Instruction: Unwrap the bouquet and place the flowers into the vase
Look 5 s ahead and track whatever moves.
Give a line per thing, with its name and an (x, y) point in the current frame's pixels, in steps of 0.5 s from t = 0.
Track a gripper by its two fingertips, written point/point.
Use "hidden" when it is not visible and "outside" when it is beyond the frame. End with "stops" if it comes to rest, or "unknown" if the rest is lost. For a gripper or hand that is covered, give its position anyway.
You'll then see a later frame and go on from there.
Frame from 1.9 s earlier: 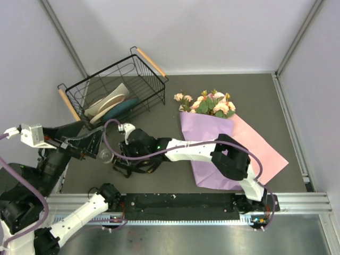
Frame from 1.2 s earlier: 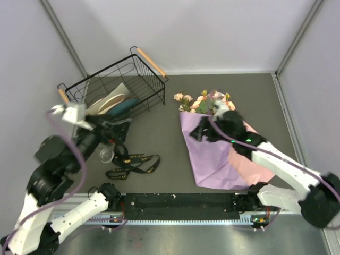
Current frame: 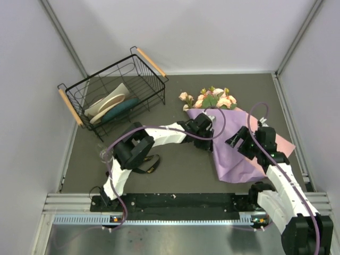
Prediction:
pink and purple wrapping paper: (241, 145) (242, 141) (238, 141) (230, 141) (222, 143) (222, 143) (223, 143) (223, 146) stops
robot's left gripper: (209, 149)/(211, 150) (193, 152)/(201, 154) (174, 140)/(186, 147) (154, 125)/(170, 131) (178, 131)/(191, 135) (202, 160)/(209, 162) (203, 161)/(212, 165) (207, 164)/(213, 168) (214, 180)/(218, 183) (212, 178)/(217, 182) (202, 154)/(211, 158)
robot's right gripper: (227, 141)/(238, 149) (241, 125)/(253, 136) (219, 119)/(227, 123) (173, 153)/(180, 154) (220, 114)/(232, 119) (222, 133)/(233, 141) (217, 162)/(225, 171) (238, 154)/(254, 161) (227, 156)/(240, 164) (230, 162)/(242, 173) (225, 148)/(238, 157)

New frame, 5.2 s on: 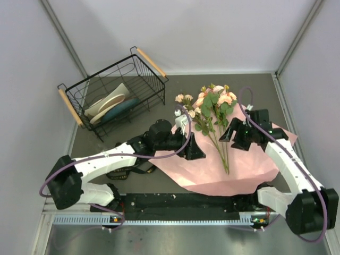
orange rose stem with yellow bud: (226, 121) (226, 121) (226, 121) (227, 121) (231, 104) (195, 101) (179, 108) (174, 117) (172, 120) (171, 122) (141, 111)
robot's left gripper: (197, 151)/(205, 156) (196, 154)/(203, 158) (185, 149)/(194, 154) (180, 146)/(190, 150) (175, 139)/(186, 144) (163, 118)/(169, 122) (162, 111)/(163, 117) (167, 110)/(165, 113) (167, 110)/(166, 112) (167, 111)/(166, 112) (149, 99)/(149, 99)
robot's right gripper: (220, 140)/(231, 145) (220, 136)/(228, 138) (224, 137)/(228, 138) (225, 138)/(226, 138) (231, 123)/(232, 123) (196, 127)/(196, 127) (191, 147)/(191, 147) (190, 153)/(190, 152) (186, 156)/(186, 155) (185, 155)/(185, 155) (188, 141)/(197, 130)

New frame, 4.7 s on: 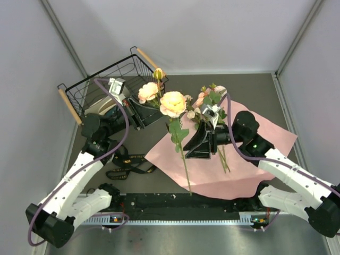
orange rose stem with yellow bud: (170, 122) (114, 101) (65, 85) (52, 84) (45, 85) (59, 90) (72, 100) (79, 112) (80, 118) (81, 118) (83, 118)
robot's left gripper: (167, 111)/(167, 111) (112, 97)/(112, 97) (61, 82)/(61, 82) (46, 70)/(46, 70) (42, 81)/(42, 81) (59, 86)/(59, 86) (70, 94)/(70, 94) (75, 105)/(75, 105) (73, 113)/(77, 111) (62, 116)/(79, 108) (76, 111)/(90, 107)
robot's right gripper: (185, 156)/(183, 149) (202, 129)/(216, 122) (202, 135)/(216, 129) (201, 136)/(215, 130) (200, 136)/(213, 131) (199, 137)/(213, 131) (199, 137)/(213, 132) (199, 138)/(213, 133) stops

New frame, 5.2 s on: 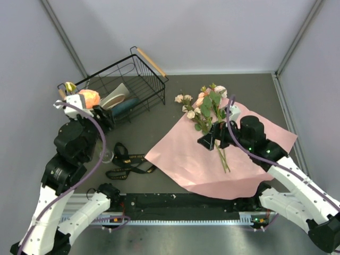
pale pink rose stem: (219, 121) (219, 121) (219, 121) (219, 121) (219, 121) (225, 96) (182, 109) (178, 113) (178, 113) (177, 115) (175, 117)
robot's left gripper: (96, 111)/(110, 109) (139, 117)/(152, 118) (148, 122)/(159, 123) (147, 122)/(158, 124) (148, 121)/(159, 123) (148, 121)/(159, 122) (153, 115)/(161, 116) (168, 114)/(170, 113) (168, 113)/(171, 112) (171, 111)/(173, 109) (171, 109)/(171, 109)
robot's right gripper: (198, 140)/(212, 135) (205, 139)/(220, 138) (221, 136)/(226, 137) (223, 134)/(225, 134) (220, 137)/(221, 137) (226, 120)/(226, 120) (194, 137)/(195, 137) (190, 145)/(190, 145) (191, 145)/(191, 145) (191, 148)/(191, 148) (189, 151)/(189, 150)

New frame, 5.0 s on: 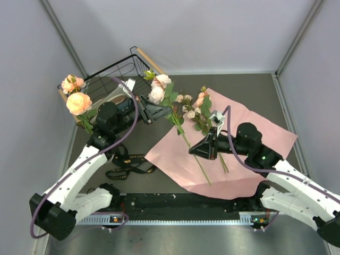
pale pink rose stem: (175, 117) (139, 103) (50, 105) (39, 107) (35, 108) (48, 106) (69, 111) (83, 117) (87, 120) stops
robot's left gripper: (171, 109)/(171, 109) (140, 102)/(140, 102) (57, 105)/(57, 105) (43, 112)/(43, 112) (39, 109)/(39, 109) (51, 106)/(51, 106) (81, 114)/(81, 114) (79, 118)/(88, 117) (61, 114)/(82, 109) (70, 117)/(93, 114) (125, 102)/(141, 111)
robot's right gripper: (189, 151)/(189, 150) (193, 144)/(205, 135) (191, 143)/(203, 135) (189, 144)/(201, 135) (189, 144)/(200, 136) (189, 144)/(200, 136) (188, 144)/(200, 136) (188, 145)/(200, 137) (190, 144)/(202, 138) (192, 143)/(205, 137) (202, 139)/(216, 139)

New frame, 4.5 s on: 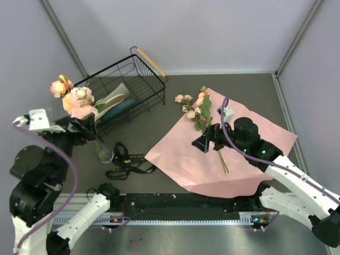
peach rose stem with leaves: (211, 123) (211, 123) (211, 123) (211, 123) (211, 123) (212, 122) (213, 122) (212, 120) (211, 117) (195, 115) (172, 114)
robot's left gripper: (69, 116)/(92, 113) (132, 103)/(147, 112) (164, 121)/(172, 127) (171, 135)/(180, 140) (173, 136)/(182, 141) (174, 135)/(183, 141) (174, 135)/(183, 141) (173, 136)/(183, 141) (173, 136)/(182, 141) (162, 127)/(171, 131) (157, 123)/(162, 124)
robot's right gripper: (193, 142)/(206, 137) (203, 138)/(217, 139) (209, 141)/(217, 142) (213, 139)/(216, 139) (214, 139)/(214, 139) (213, 138)/(216, 138) (215, 137)/(218, 137) (217, 136)/(221, 136) (217, 138)/(217, 138) (202, 128)/(202, 128) (188, 134)/(188, 134)

